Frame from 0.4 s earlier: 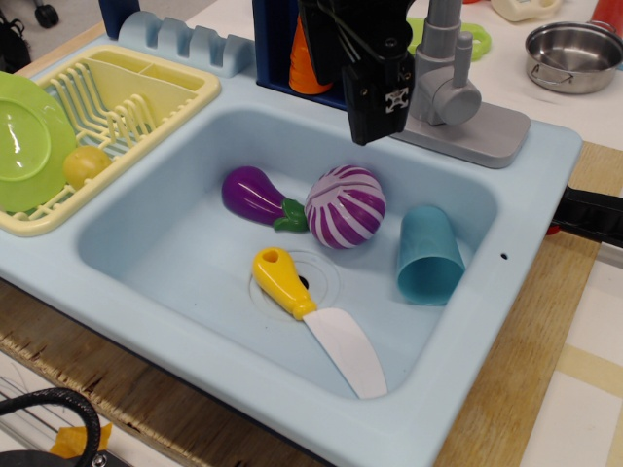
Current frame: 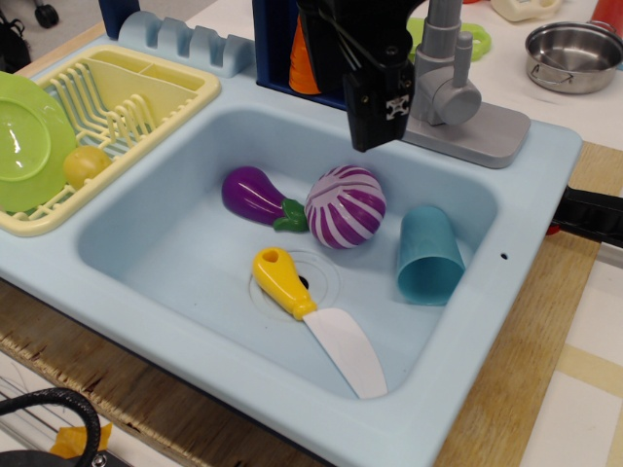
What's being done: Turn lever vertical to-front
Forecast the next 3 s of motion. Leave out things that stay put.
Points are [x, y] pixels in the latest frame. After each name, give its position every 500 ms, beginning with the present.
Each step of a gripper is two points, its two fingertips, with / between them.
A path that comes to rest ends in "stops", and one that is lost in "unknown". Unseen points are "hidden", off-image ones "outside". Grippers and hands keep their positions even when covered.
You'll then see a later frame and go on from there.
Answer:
grey faucet lever: [458, 86] [458, 86] [458, 86] [458, 86] [458, 86] [455, 89] [449, 95]
black robot gripper: [378, 144]/[331, 89] [420, 122]/[371, 64] [461, 99]/[412, 39] [479, 93]/[433, 43] [485, 80]/[449, 47] [463, 77]/[437, 60] [431, 99]/[409, 84]

